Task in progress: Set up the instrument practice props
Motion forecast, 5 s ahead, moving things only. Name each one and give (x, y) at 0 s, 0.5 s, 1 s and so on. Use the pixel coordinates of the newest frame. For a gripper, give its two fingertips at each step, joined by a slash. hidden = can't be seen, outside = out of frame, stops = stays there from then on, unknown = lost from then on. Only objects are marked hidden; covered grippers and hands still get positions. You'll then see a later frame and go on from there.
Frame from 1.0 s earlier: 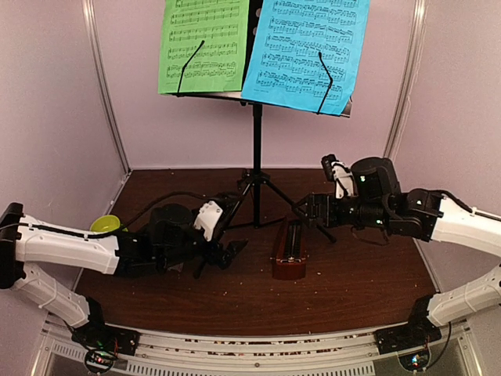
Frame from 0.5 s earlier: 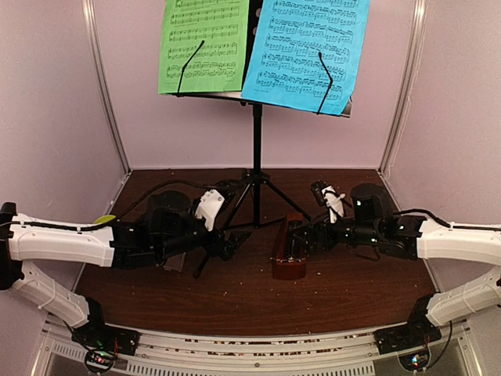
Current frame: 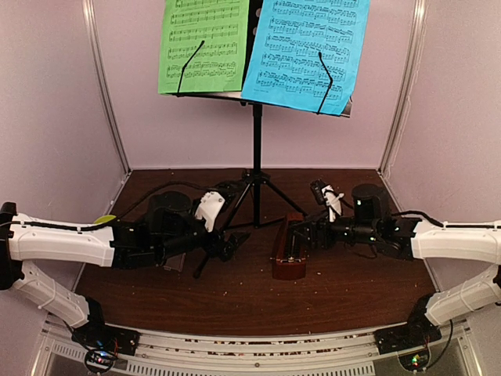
robot's left gripper: (223, 209)/(248, 234) (222, 211)/(247, 236) (223, 212)/(247, 236) (224, 213)/(249, 238) (225, 213)/(249, 237) (225, 213)/(250, 237) (225, 213)/(250, 237) (211, 207)/(238, 225) (174, 192)/(203, 199) (138, 184)/(165, 180) (132, 199)/(159, 194)
robot's right gripper: (290, 231)/(304, 221) (293, 233)/(305, 226) (295, 232)/(302, 227) (296, 239)/(309, 231) (289, 231)/(309, 222) (287, 226)/(312, 217) (314, 228)/(342, 220) (342, 230)/(371, 227) (344, 194)/(373, 196) (340, 179)/(365, 183) (335, 204)/(357, 208)

